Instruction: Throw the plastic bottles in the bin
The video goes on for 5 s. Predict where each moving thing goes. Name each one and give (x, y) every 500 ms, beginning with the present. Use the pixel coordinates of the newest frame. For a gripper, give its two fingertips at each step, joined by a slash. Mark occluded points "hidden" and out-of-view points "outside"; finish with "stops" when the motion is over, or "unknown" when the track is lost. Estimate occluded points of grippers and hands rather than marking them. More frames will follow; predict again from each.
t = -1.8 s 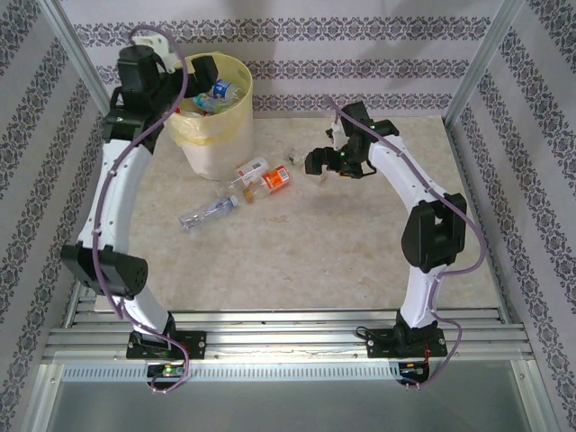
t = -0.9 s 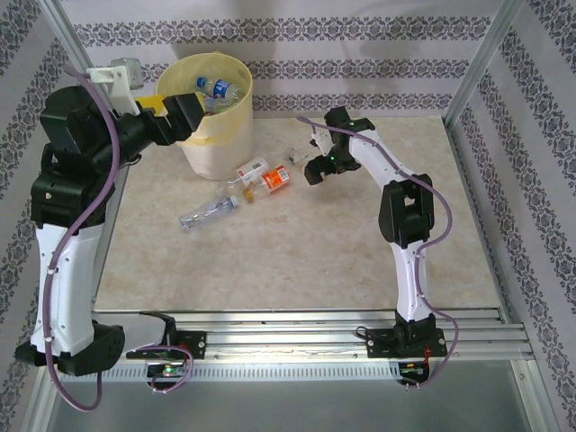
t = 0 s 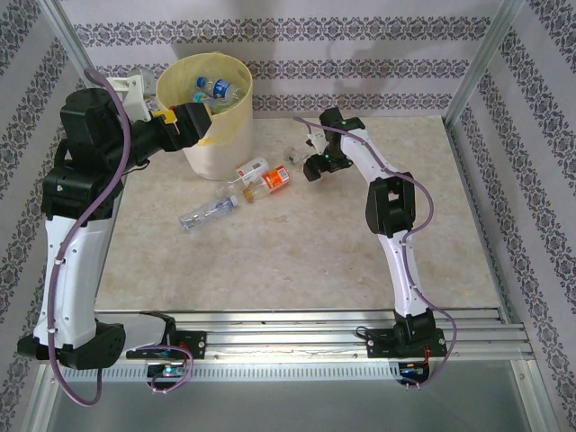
clear bottle with green label: (308, 166) (311, 166) (318, 177) (316, 168) (314, 159) (308, 159) (298, 172) (292, 177) (284, 181) (273, 185) (251, 188)
robot's left gripper: (175, 115)/(207, 110) (178, 115)/(209, 111) (193, 126)/(221, 117) (226, 138)/(252, 129) (257, 148)/(281, 135) (273, 151)/(294, 134) (272, 152)/(290, 137) (279, 147)/(288, 140) (277, 145)/(286, 140) (269, 154)/(280, 151) (241, 152)/(253, 149)
robot's right gripper: (312, 178)/(331, 171) (315, 179)/(327, 175) (321, 191)/(334, 188) (330, 189)/(344, 186) (328, 173)/(343, 170) (309, 181)/(324, 176) (303, 190)/(316, 185) (297, 198)/(310, 193) (291, 197)/(309, 191) (293, 191)/(317, 186) (302, 192)/(326, 188)

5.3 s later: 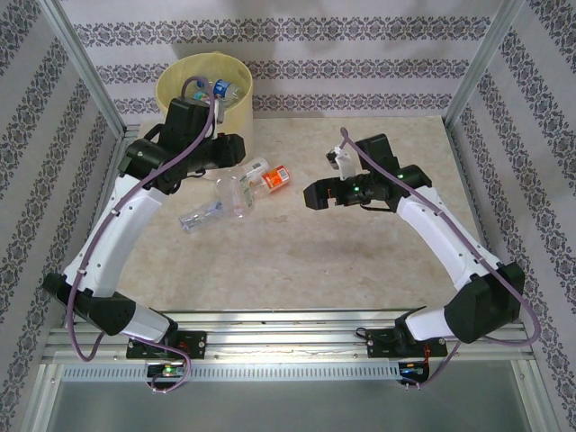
clear bottle with green label: (234, 187) (214, 150) (197, 111) (187, 64) (177, 17) (171, 8) (184, 45) (197, 82) (205, 104) stops
robot's left gripper: (225, 149)/(239, 148) (193, 110)/(209, 110) (179, 62)/(197, 61) outside outside outside outside (175, 50)/(210, 45) (151, 20)/(193, 14) (174, 67)/(213, 72) (187, 132)/(222, 141)
robot's right gripper: (305, 199)/(329, 195) (305, 204)/(330, 199) (303, 190)/(328, 186) (303, 183)/(328, 180) (303, 183)/(328, 180) (302, 182)/(328, 180) stops

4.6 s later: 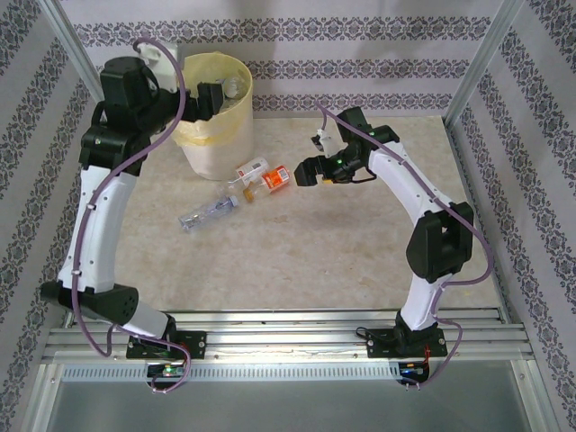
slim clear bottle with white cap: (208, 212) (208, 212) (208, 212) (208, 212) (208, 212) (208, 213) (208, 213) (210, 218) (209, 224) stops
robot's left gripper: (177, 79)/(216, 86) (189, 144)/(223, 153) (192, 183)/(222, 195) (198, 199)/(222, 215) (197, 198)/(220, 215) (205, 197)/(226, 212) (209, 203)/(228, 217) (214, 207)/(226, 215) (214, 215)/(224, 220) (214, 221)/(224, 225) (215, 216)/(225, 219)
robot's right gripper: (298, 183)/(322, 182) (299, 182)/(323, 180) (300, 186)/(324, 184) (297, 192)/(321, 190) (297, 192)/(321, 190) (296, 194)/(321, 192) (295, 192)/(319, 190) (295, 192)/(319, 191) (294, 191)/(319, 190) (295, 195)/(320, 194) (296, 196)/(320, 195)

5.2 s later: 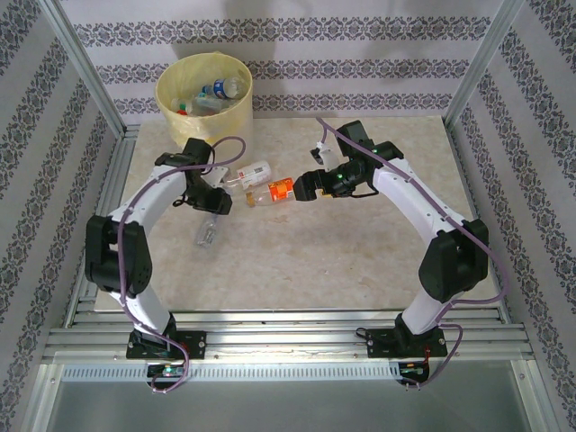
slim clear bottle with white cap: (212, 220) (217, 201) (210, 165) (202, 104) (173, 36) (158, 27) (206, 97) (222, 97) hidden (224, 97) (224, 97)
robot's left gripper: (216, 209)/(226, 211) (217, 188)/(227, 189) (206, 148)/(217, 148) (194, 85)/(206, 85) (147, 8)/(164, 9) outside (182, 74)/(217, 70) (174, 44)/(213, 41) (256, 104)/(284, 119) (285, 154)/(303, 167) (282, 171)/(296, 182)
robot's right gripper: (296, 196)/(320, 195) (296, 198)/(320, 196) (294, 191)/(318, 190) (292, 189)/(316, 187) (289, 181)/(313, 180) (286, 176)/(310, 175) (290, 178)/(314, 177) (293, 183)/(317, 184) (298, 181)/(323, 182) (332, 177)/(359, 184) (334, 179)/(362, 187)

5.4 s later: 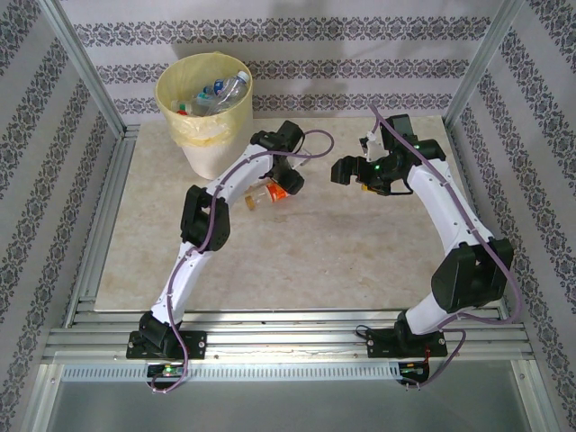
bottle with orange label: (269, 193) (272, 200) (275, 204) (276, 203) (279, 194) (287, 175) (283, 155) (259, 128) (230, 100) (205, 66) (181, 39)
robot's left gripper: (280, 178)/(293, 189) (275, 188)/(290, 201) (274, 193)/(287, 204) (273, 200)/(286, 209) (278, 187)/(292, 195) (288, 166)/(302, 173) (290, 144)/(305, 150) (261, 117)/(279, 121) (223, 88)/(241, 89) (196, 50)/(216, 50) (171, 18)/(195, 21)
robot's right gripper: (334, 180)/(362, 188) (335, 185)/(362, 193) (334, 184)/(361, 193) (333, 184)/(360, 193) (332, 184)/(359, 193) (332, 186)/(358, 194) (329, 186)/(356, 194) (326, 187)/(353, 194) (325, 188)/(351, 195) (323, 186)/(348, 192) (317, 183)/(342, 189)

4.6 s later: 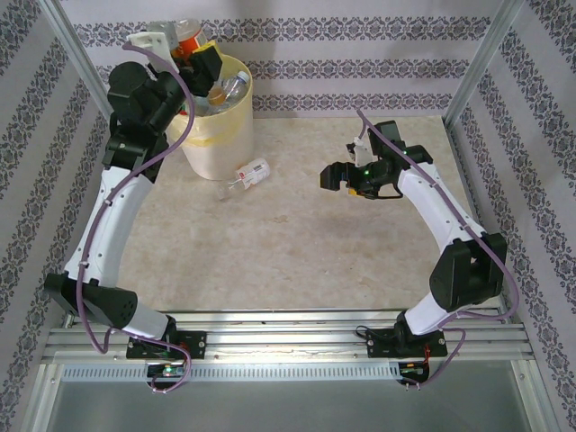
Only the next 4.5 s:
bottle with orange label: (201, 58) (176, 34) (153, 19) (145, 17) (190, 73) (204, 94) hidden hidden (204, 95) (204, 95)
robot's left gripper: (191, 43)/(212, 44) (166, 12)/(191, 16) outside outside (169, 36)/(193, 35) (171, 44)/(209, 44) (186, 48)/(224, 55) (226, 75)/(261, 92) (249, 118)/(275, 133) (250, 143)/(274, 157)
robot's right gripper: (322, 186)/(348, 192) (315, 182)/(340, 188) (312, 176)/(337, 180) (309, 172)/(334, 176) (310, 173)/(334, 177) (311, 179)/(335, 183) (311, 181)/(336, 184) (313, 180)/(339, 183) stops

